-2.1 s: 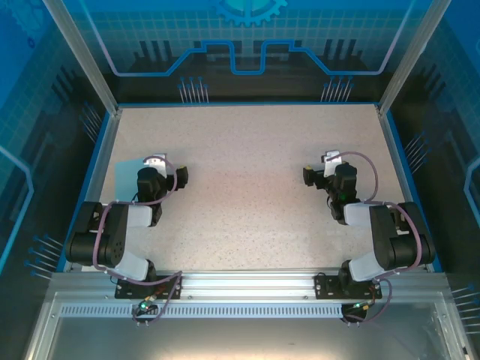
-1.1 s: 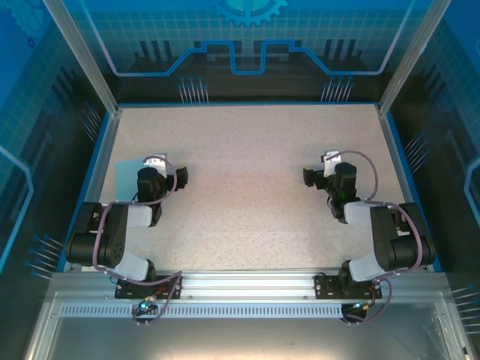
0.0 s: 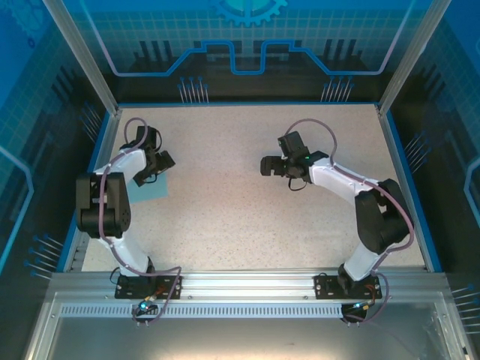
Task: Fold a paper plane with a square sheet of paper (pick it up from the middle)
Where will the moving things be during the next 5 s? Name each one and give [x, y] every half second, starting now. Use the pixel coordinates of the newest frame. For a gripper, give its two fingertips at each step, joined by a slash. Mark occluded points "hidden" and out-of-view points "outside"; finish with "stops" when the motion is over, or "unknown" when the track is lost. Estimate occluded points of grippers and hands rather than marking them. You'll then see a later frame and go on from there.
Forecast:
light blue square paper sheet: [140, 179] [144, 180] [157, 183] [187, 191] [215, 198] [215, 198] [220, 201] [233, 207] [238, 209] stops
robot's left gripper: [145, 179]/[166, 166] [150, 187]/[171, 175] [166, 195]/[188, 185] [196, 201]/[219, 193] [231, 210]/[254, 199] [178, 183]/[197, 166] [152, 186]/[169, 166] [153, 187]/[171, 167] stops
robot's right gripper: [266, 167]/[291, 168] [265, 168]/[290, 170] [269, 170]/[294, 172] [275, 169]/[300, 171] [281, 175]/[307, 177] [214, 194]/[231, 188] [202, 205]/[219, 195] [237, 222]/[250, 205] [223, 210]/[244, 196] [228, 213]/[248, 201] [230, 213]/[246, 203]

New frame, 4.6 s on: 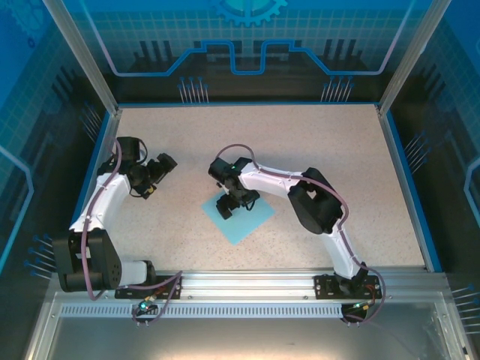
light blue square paper sheet: [238, 209] [238, 209] [238, 209] [238, 209] [238, 209] [233, 201] [230, 192] [238, 194] [247, 195] stops
robot's left gripper: [155, 187]/[173, 168] [156, 187]/[173, 167] [157, 188]/[174, 169] [157, 188]/[174, 169] [157, 188]/[174, 169] [161, 190]/[177, 171] [190, 189]/[206, 175] [220, 192]/[229, 186] [240, 186]/[242, 184] [242, 188]/[244, 186] [244, 184]/[246, 183]
robot's right gripper: [229, 215]/[248, 202] [230, 213]/[246, 203] [231, 213]/[245, 204] [231, 216]/[249, 204] [234, 218]/[248, 210] [232, 213]/[236, 211] [243, 195]/[245, 195] [250, 197]/[256, 198] [252, 199]/[258, 200] [251, 196]/[263, 196] [253, 195]/[266, 194]

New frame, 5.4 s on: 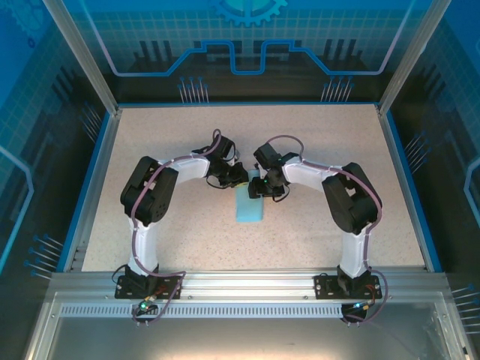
robot's left gripper: [245, 184]/[247, 183] [240, 177]/[244, 176] [234, 182]/[238, 180] [234, 182]/[238, 180] [236, 182]/[238, 181] [237, 185]/[239, 184] stops
robot's right gripper: [253, 196]/[266, 196] [254, 197]/[266, 196] [252, 198]/[266, 196] [251, 198]/[266, 196] [251, 198]/[266, 196] [251, 198]/[267, 196] [251, 198]/[267, 196] [250, 198]/[266, 196] [243, 187]/[259, 186] [239, 191]/[245, 192] [248, 200]/[253, 201]

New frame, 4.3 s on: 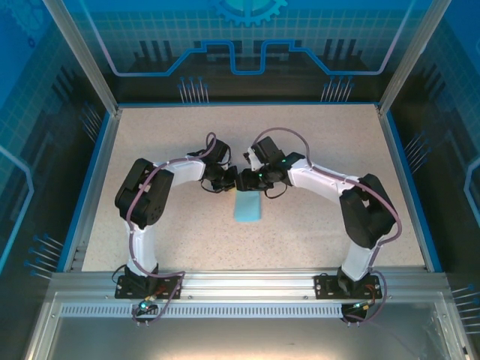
robot's right gripper: [238, 187]/[246, 187] [246, 197]/[252, 198] [248, 201]/[254, 201] [249, 205]/[254, 205] [253, 208]/[256, 208] [255, 214]/[259, 214] [258, 216]/[262, 216] [249, 183]/[252, 183] [256, 184]/[259, 185] [252, 175]/[255, 176] [254, 176]/[256, 177]

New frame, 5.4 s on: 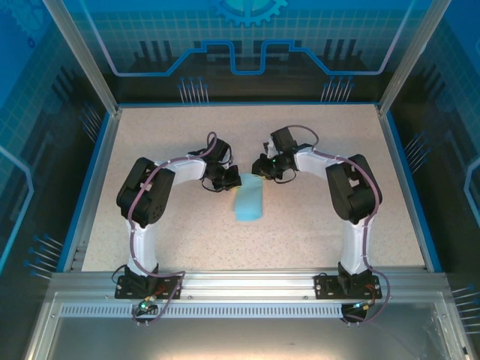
robot's left gripper: [238, 187]/[239, 187] [238, 187]/[239, 187] [238, 187]/[239, 187] [238, 187]/[239, 187] [238, 187]/[239, 187] [238, 187]/[239, 187] [238, 187]/[239, 187] [238, 186]/[239, 186] [240, 184]/[244, 182] [254, 180]/[257, 178] [258, 177]/[260, 176]
robot's right gripper: [252, 174]/[255, 175] [255, 178]/[258, 179] [255, 176]/[258, 177] [251, 183]/[254, 184] [252, 194]/[255, 195] [255, 201]/[258, 202] [252, 211]/[255, 212] [255, 211]/[258, 212] [258, 215]/[261, 216] stops

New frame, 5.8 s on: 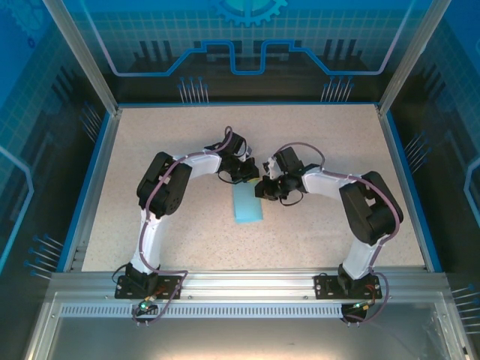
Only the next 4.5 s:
robot's right gripper: [255, 196]/[256, 196] [253, 191]/[254, 192] [253, 194]/[254, 195] [255, 215]/[257, 215] [256, 201]/[258, 202] [253, 189]/[255, 190] [253, 189]/[255, 190] [251, 191]/[253, 192] [252, 211]/[253, 212] [257, 210]/[261, 211]

